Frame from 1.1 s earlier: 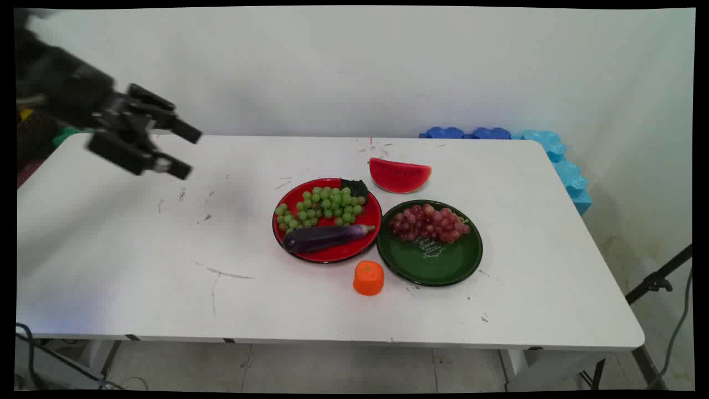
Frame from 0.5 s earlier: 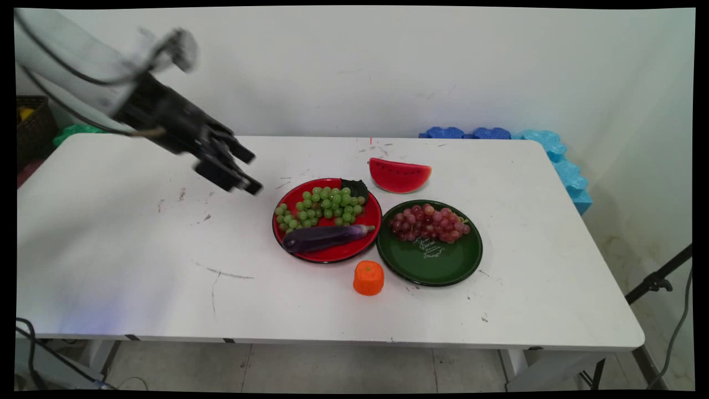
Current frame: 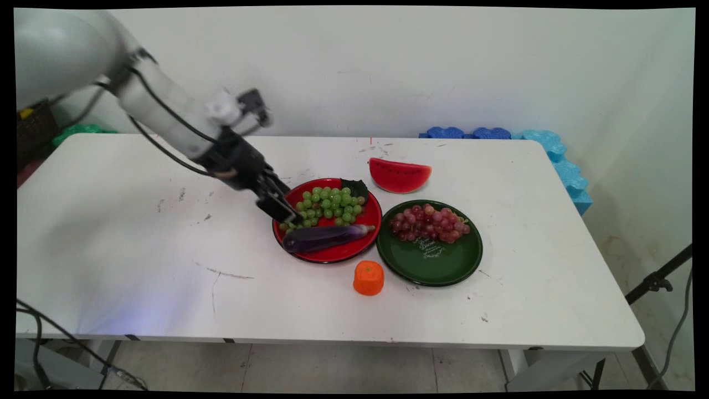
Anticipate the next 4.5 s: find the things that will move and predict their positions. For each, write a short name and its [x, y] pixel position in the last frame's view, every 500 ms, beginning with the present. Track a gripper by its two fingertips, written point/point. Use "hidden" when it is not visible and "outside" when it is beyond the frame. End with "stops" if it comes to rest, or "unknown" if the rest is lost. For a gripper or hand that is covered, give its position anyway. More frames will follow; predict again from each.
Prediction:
purple eggplant: [326, 237] [326, 237] [326, 237] [328, 240] [327, 220] [328, 217] [332, 245] [336, 284] [339, 302] [343, 308]
robot gripper: [298, 221]/[290, 193] [319, 239]/[310, 213] [332, 251]/[322, 224] [331, 247]/[325, 230] [330, 226]/[326, 211] [332, 224]/[330, 209] [335, 253]/[336, 236] [337, 294]/[340, 275] [339, 314]/[343, 293] [341, 322]/[345, 298]

